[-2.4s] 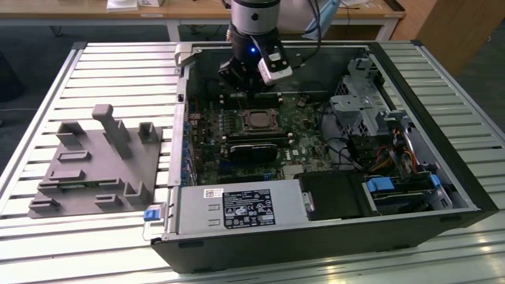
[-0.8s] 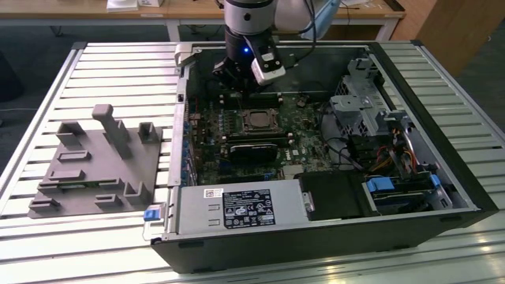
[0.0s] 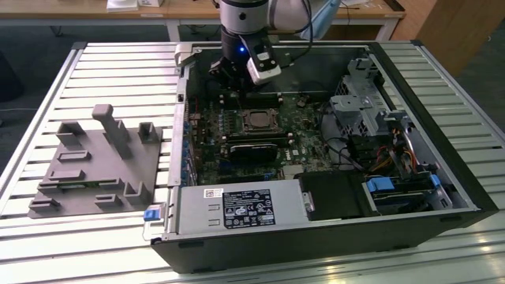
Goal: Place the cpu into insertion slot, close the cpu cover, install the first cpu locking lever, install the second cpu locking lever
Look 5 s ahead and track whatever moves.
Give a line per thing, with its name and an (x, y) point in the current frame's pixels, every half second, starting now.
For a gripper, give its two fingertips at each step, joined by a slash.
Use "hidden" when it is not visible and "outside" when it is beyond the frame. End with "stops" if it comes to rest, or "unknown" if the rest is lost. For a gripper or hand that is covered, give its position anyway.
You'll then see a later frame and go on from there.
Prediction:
gripper: (242, 108)/(242, 108) (238, 107)/(238, 107) (234, 106)/(234, 106) (232, 104)/(232, 104) (231, 102)/(231, 102) (230, 100)/(230, 100) (230, 99)/(230, 99) (233, 99)/(233, 99) stops

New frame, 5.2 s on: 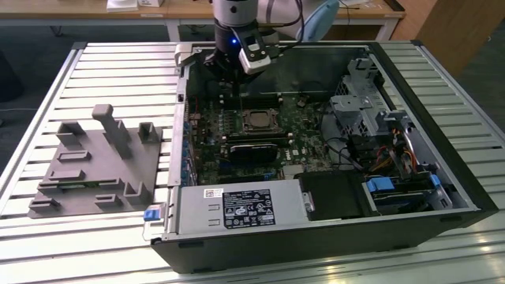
metal cpu locking lever: (240, 100) (243, 99) (250, 102) (256, 104) stops
gripper: (236, 99)/(236, 99) (239, 99)/(239, 99) (244, 99)/(243, 99) (247, 99)/(247, 99) (249, 99)/(249, 98) stops

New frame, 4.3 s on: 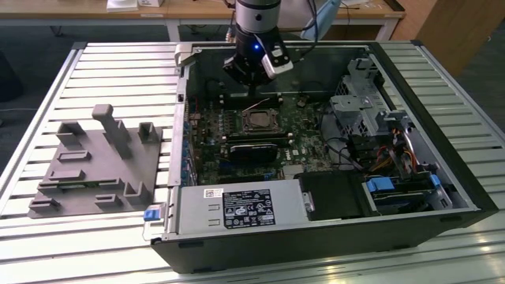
gripper: (251, 100)/(251, 100) (252, 100)/(252, 100) (252, 100)/(252, 100) (253, 100)/(253, 100) (253, 101)/(253, 101) (254, 101)/(254, 101) (255, 101)/(254, 101) (257, 102)/(257, 102) (259, 102)/(258, 102) stops

